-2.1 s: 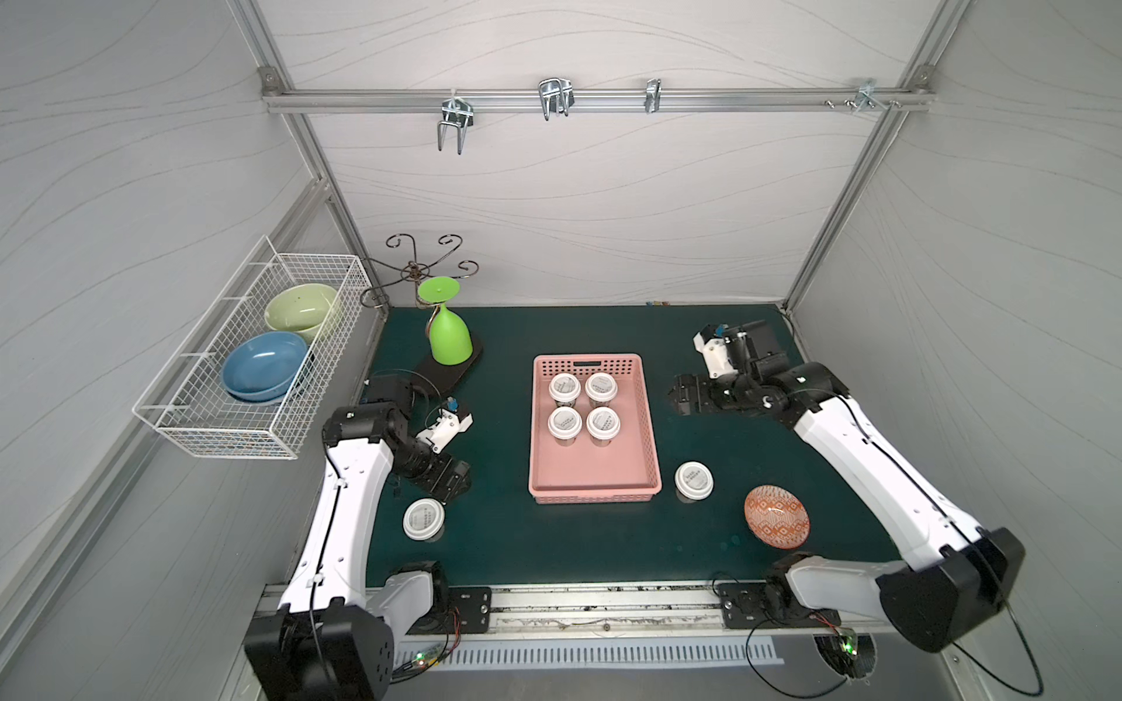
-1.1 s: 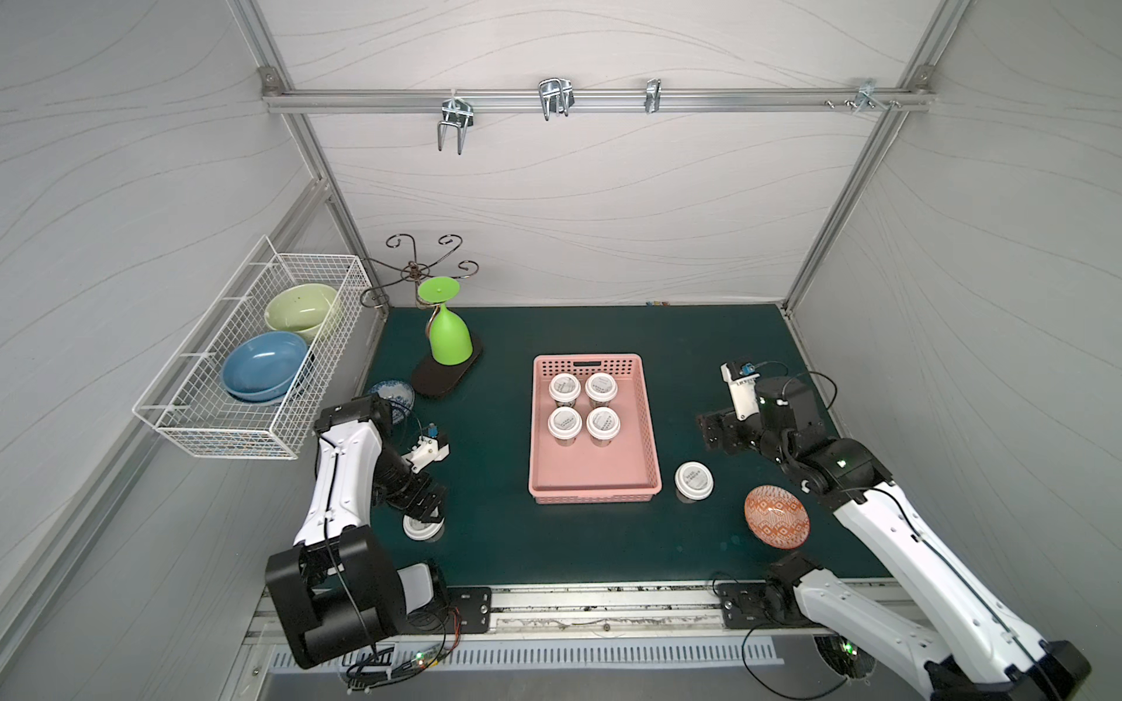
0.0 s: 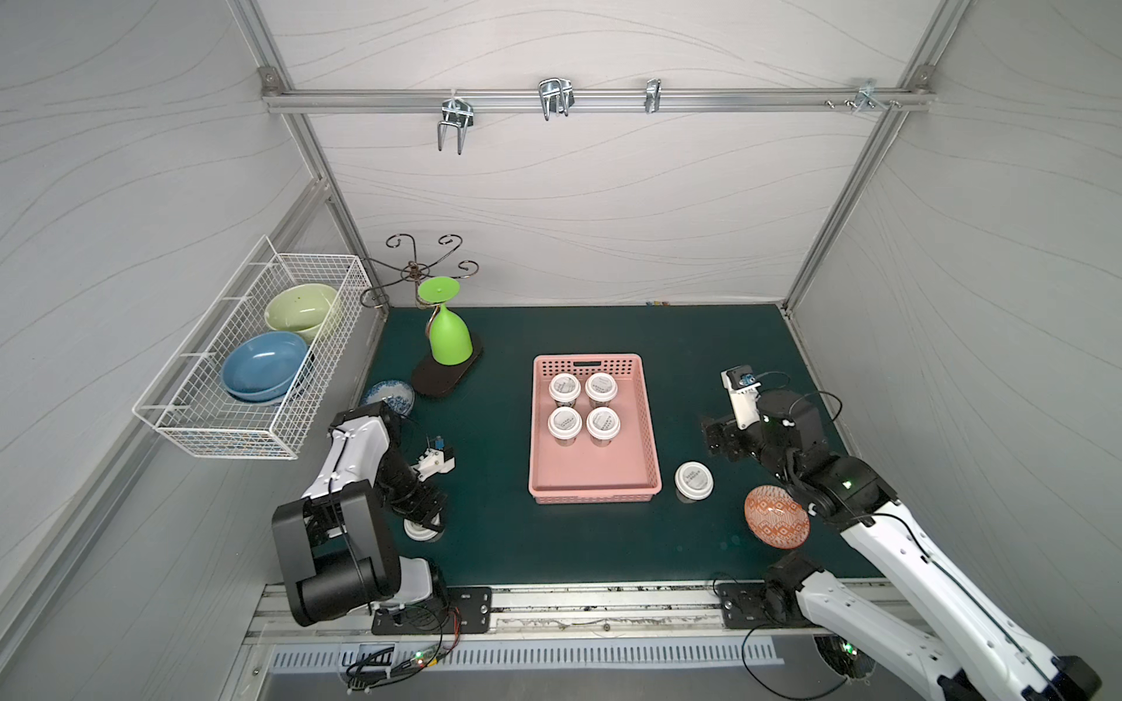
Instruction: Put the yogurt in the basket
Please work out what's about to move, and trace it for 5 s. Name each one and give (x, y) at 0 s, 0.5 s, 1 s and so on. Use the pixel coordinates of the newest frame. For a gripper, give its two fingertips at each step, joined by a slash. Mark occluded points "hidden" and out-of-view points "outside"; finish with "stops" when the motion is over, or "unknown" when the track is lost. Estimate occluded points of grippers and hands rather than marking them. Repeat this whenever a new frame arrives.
white yogurt cup: (424, 520) (424, 520) (438, 490) (477, 456) (527, 447) (557, 456) stops
left gripper: (423, 529)/(445, 510) (424, 529)/(445, 512) (438, 498)/(457, 481) (477, 467)/(496, 449) (530, 458)/(547, 440) (563, 469)/(578, 449) (568, 477)/(582, 456) (568, 477)/(583, 456) (563, 472)/(582, 451) (546, 462)/(567, 438) (514, 460)/(529, 429)
right gripper: (703, 421)/(710, 452) (705, 419)/(712, 452) (705, 420)/(712, 453) (705, 422)/(712, 454) (705, 422)/(712, 454) (704, 423)/(711, 454) (701, 426)/(708, 456) (695, 422)/(702, 453) (693, 423)/(698, 455) (690, 433)/(692, 464) (687, 449)/(691, 482)

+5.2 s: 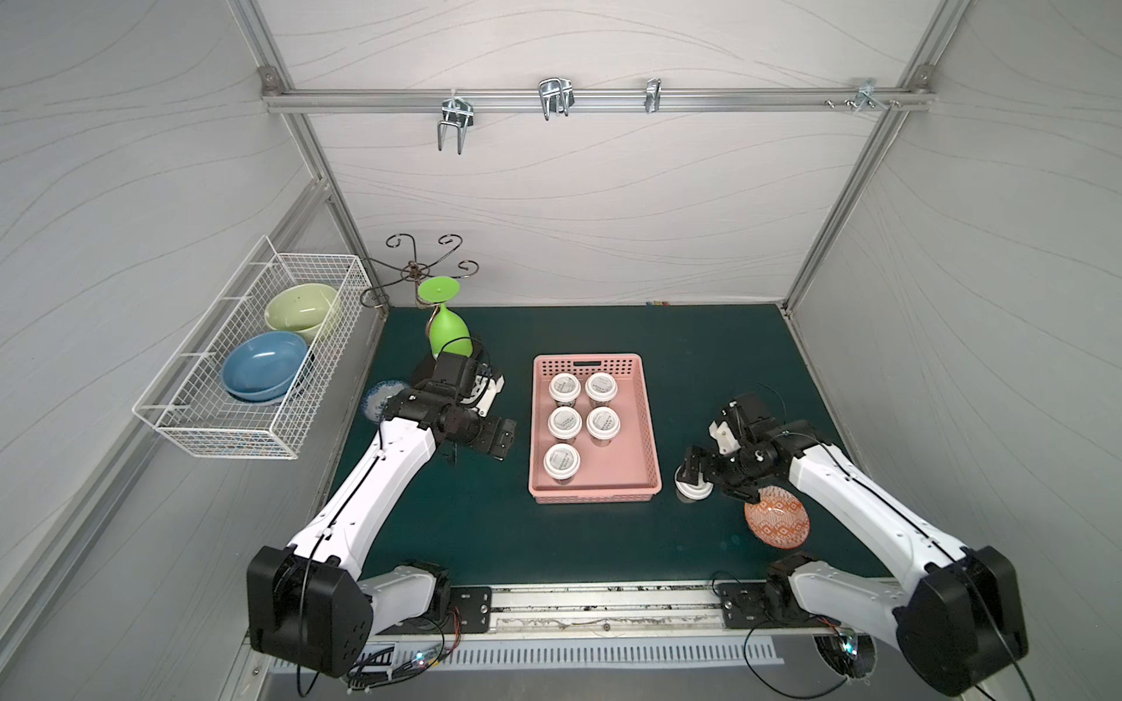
white yogurt cup: (692, 482) (692, 482) (692, 482) (685, 467) (668, 460) (639, 467) (616, 467) (605, 467) stops
left gripper: (501, 459)/(514, 426) (489, 464)/(498, 429) (486, 463)/(493, 426) (482, 462)/(487, 425) (480, 461)/(483, 424) (478, 460)/(480, 423) (477, 461)/(479, 424) (476, 461)/(478, 424) (474, 452)/(476, 416) (479, 436)/(481, 405) (483, 430)/(483, 400)
right gripper: (685, 456)/(691, 489) (684, 456)/(691, 489) (684, 459)/(691, 489) (675, 446)/(682, 476) (657, 440)/(664, 470) (625, 446)/(632, 476) (602, 447)/(608, 477) (590, 447)/(596, 477) (598, 437)/(605, 467) (646, 388)/(654, 420) (694, 380)/(698, 410)

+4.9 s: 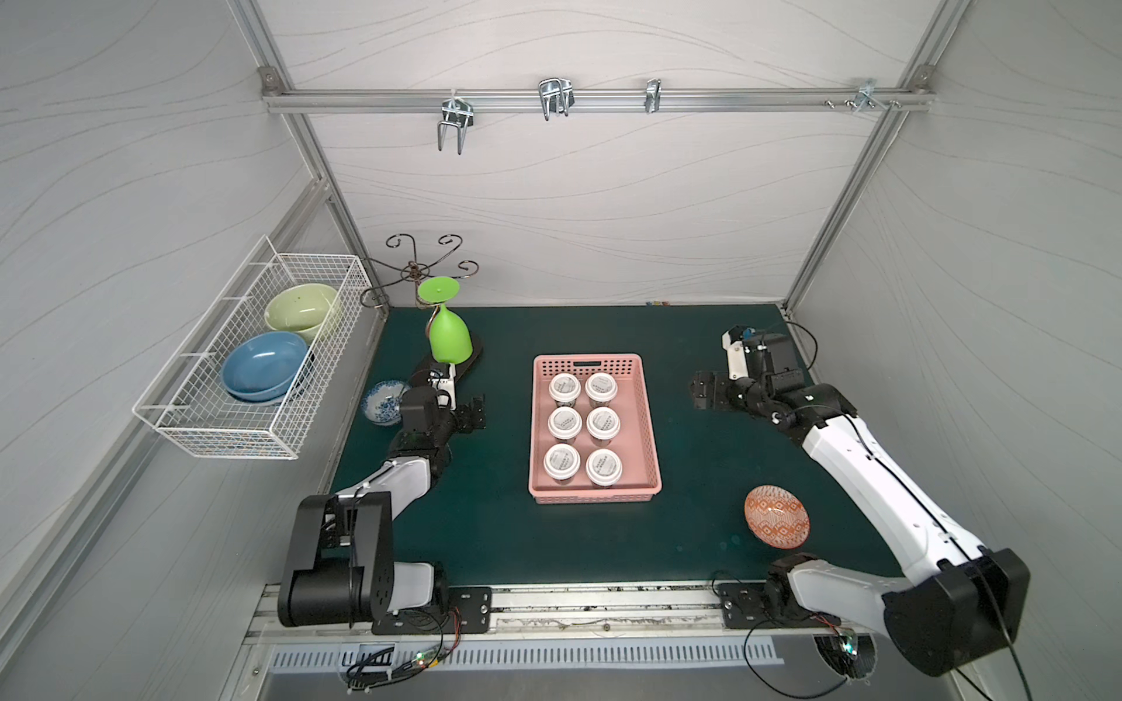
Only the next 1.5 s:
right gripper: (691, 379)/(696, 408) (707, 387)/(708, 416) (708, 397)/(709, 423) (707, 405)/(708, 429)

